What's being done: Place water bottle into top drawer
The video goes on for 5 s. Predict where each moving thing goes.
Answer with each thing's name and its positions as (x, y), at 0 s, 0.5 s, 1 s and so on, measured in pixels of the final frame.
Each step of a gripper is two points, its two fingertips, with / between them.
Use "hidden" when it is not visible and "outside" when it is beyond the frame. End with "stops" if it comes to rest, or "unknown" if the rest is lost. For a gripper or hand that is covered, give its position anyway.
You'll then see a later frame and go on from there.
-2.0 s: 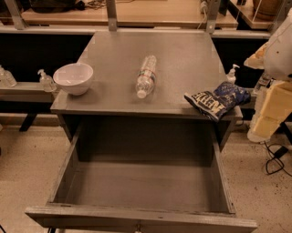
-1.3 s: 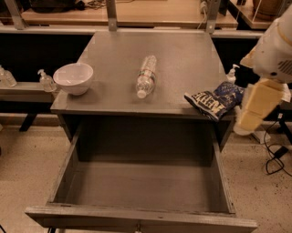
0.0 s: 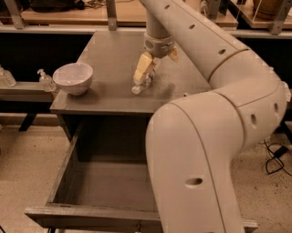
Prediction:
clear plastic water bottle: (148, 75) (158, 74) (163, 75) (166, 76) (170, 78) (170, 82) (162, 83) (162, 83) (164, 82) (165, 81) (170, 77)
robot gripper: (136, 83)/(177, 61) (138, 79)/(178, 57) (138, 77)/(181, 57) (138, 75)/(186, 60) (141, 77)/(191, 65) (141, 83)/(189, 70) (141, 87)/(185, 76) (146, 86)/(176, 77) (151, 85)/(171, 78) (151, 83)/(171, 75) (152, 76)/(173, 65)

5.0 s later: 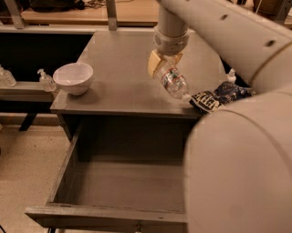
clear plastic water bottle: (170, 77) (173, 74) (165, 76) (157, 87) (154, 94) (157, 106) (158, 112) (160, 116) (165, 131) (167, 148) (169, 165)
robot gripper: (152, 76)/(173, 65) (151, 73)/(171, 61) (141, 78)/(156, 65) (133, 93)/(145, 76) (132, 102)/(143, 84) (135, 116)/(145, 96) (138, 125)/(146, 105) (140, 128)/(148, 109) (148, 143)/(154, 123) (151, 161)/(156, 141) (154, 179)/(157, 159)

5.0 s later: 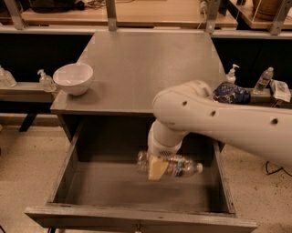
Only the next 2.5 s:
clear plastic water bottle: (169, 165) (164, 191) (162, 200) (161, 198) (160, 200) (160, 202)
robot gripper: (154, 179)/(157, 159) (148, 203)/(152, 184) (146, 211)/(151, 193) (145, 216)/(154, 180) (145, 208)/(155, 165) (146, 198)/(155, 156)

